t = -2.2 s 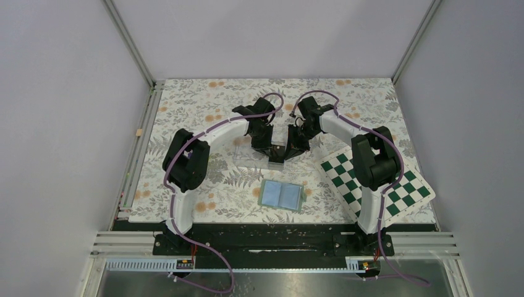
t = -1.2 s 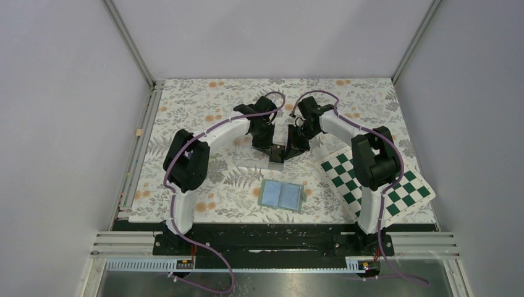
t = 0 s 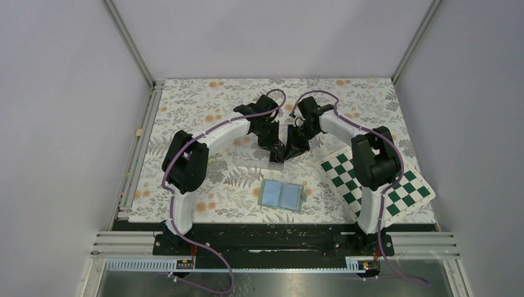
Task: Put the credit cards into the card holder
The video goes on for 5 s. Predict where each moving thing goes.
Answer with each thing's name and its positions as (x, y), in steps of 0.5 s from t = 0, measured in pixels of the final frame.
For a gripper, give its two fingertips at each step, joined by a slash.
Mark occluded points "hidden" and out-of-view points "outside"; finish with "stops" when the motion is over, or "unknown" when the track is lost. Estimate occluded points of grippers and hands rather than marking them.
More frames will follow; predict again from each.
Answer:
black credit card: (278, 153) (277, 163) (278, 190) (287, 187) (288, 187) (288, 187) (288, 187) (289, 188) (286, 187) (283, 187) (290, 190)
robot's left gripper: (279, 152)/(279, 152) (267, 150)/(268, 150) (276, 191)/(276, 191) (286, 188)/(286, 188) (287, 187)/(287, 187) (287, 188)/(287, 188) (287, 189)/(287, 189) (276, 190)/(280, 185) (250, 199)/(258, 194) (254, 195)/(258, 192) (262, 193)/(264, 192)
robot's right gripper: (284, 158)/(285, 159) (285, 149)/(298, 150) (291, 190)/(297, 194) (287, 186)/(288, 187) (288, 186)/(289, 187) (289, 188)/(289, 189) (289, 188)/(289, 189) (290, 189)/(290, 189) (286, 188)/(286, 188) (284, 187)/(284, 187) (290, 191)/(290, 191)

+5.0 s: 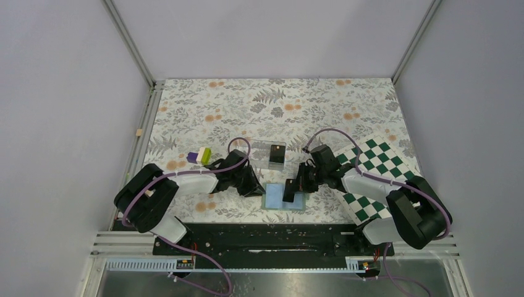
black credit card: (290, 190) (288, 191) (288, 193) (286, 196) (287, 195) (289, 194) (288, 196) (287, 200) stops
green card holder with blue sleeves: (284, 196) (284, 198) (285, 200) (284, 201) (285, 201) (286, 202) (287, 202) (287, 202) (287, 202) (289, 203) (291, 204)
robot's right gripper: (290, 191)/(290, 191) (288, 192)/(288, 192) (289, 194)/(289, 194) (286, 197)/(286, 197) (290, 196)/(290, 196) (291, 195)/(291, 195) (290, 197)/(290, 197) (288, 202)/(288, 202) (285, 202)/(285, 202) (284, 201)/(291, 205) (283, 202)/(293, 205)

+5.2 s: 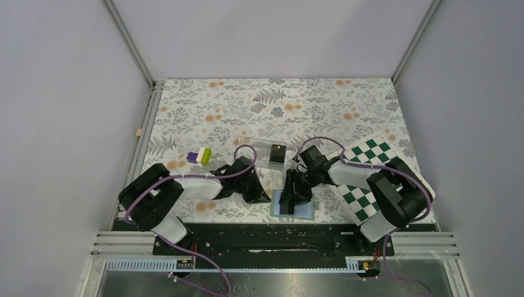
black credit card: (287, 203) (292, 205) (297, 205) (297, 205) (294, 206) (291, 207) (291, 207) (289, 205) (274, 200) hidden hidden
green card holder with blue sleeves: (292, 204) (298, 204) (303, 205) (304, 205) (302, 206) (300, 207) (301, 208) (299, 206) (285, 201) (269, 198) (265, 198)
robot's left gripper: (269, 200)/(270, 200) (270, 201)/(271, 200) (272, 201)/(272, 201) (277, 203)/(277, 203) (279, 203)/(279, 203) (272, 206)/(277, 202) (280, 205)/(287, 199) (287, 205)/(290, 203) (272, 197)/(273, 197) (253, 191)/(254, 191) (254, 191)/(255, 191)
robot's right gripper: (280, 202)/(289, 205) (280, 203)/(295, 205) (286, 204)/(305, 203) (291, 204)/(308, 202) (289, 208)/(297, 207) (290, 205)/(297, 204) (304, 210)/(304, 210) (302, 210)/(302, 210) (295, 204)/(300, 203) (289, 199)/(300, 198) (282, 197)/(295, 197)

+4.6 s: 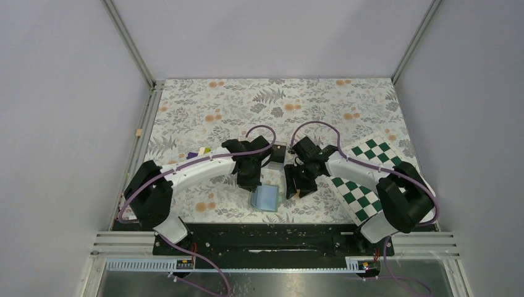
robot's left gripper: (252, 190)/(253, 190) (255, 191)/(255, 191) (255, 191)/(257, 191) (266, 193)/(275, 193) (272, 202)/(284, 200) (267, 199)/(273, 197) (268, 199)/(268, 199) (267, 197)/(267, 197) (268, 197)/(270, 196) stops
robot's right gripper: (287, 197)/(299, 196) (280, 196)/(293, 196) (283, 197)/(285, 197) (284, 197)/(284, 197) (287, 202)/(287, 202) (286, 201)/(286, 201) (283, 199)/(283, 199) (273, 197)/(280, 198) (270, 193)/(274, 194) stops

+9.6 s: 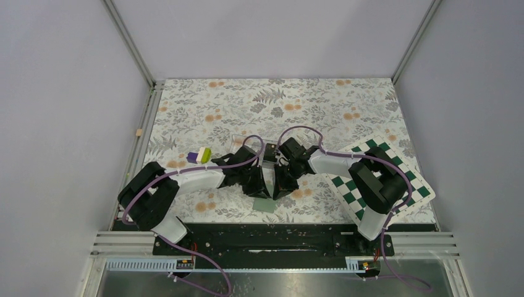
robot's left gripper: (267, 196)/(269, 196) (268, 196)/(268, 196) (266, 195)/(266, 195) (266, 196)/(266, 196) (266, 196)/(266, 196) (266, 197)/(267, 197) (267, 198)/(267, 198) (268, 197)/(268, 197) (259, 191)/(272, 188) (238, 166)/(248, 157) (195, 144)/(212, 135)
robot's right gripper: (274, 198)/(274, 198) (274, 198)/(274, 198) (273, 196)/(273, 196) (272, 198)/(272, 198) (272, 194)/(272, 194) (272, 198)/(272, 198) (273, 198)/(273, 198) (273, 197)/(273, 197) (274, 189)/(278, 188) (294, 175)/(313, 177) (323, 159)/(345, 161)

